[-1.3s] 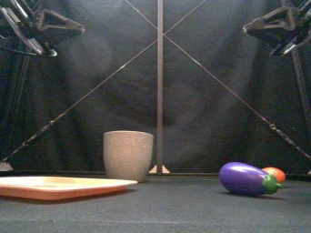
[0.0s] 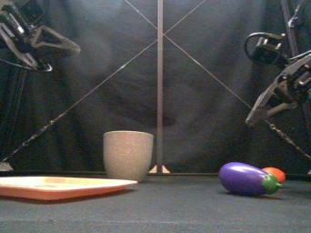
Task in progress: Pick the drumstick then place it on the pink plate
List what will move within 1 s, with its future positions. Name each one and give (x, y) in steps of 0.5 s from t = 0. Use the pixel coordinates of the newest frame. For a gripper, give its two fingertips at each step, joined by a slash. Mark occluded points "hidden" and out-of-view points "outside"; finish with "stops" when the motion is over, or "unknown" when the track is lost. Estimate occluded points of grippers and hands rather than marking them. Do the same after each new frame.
right gripper: (248, 124)/(246, 122) (257, 161)/(248, 159) (267, 176)/(248, 173)

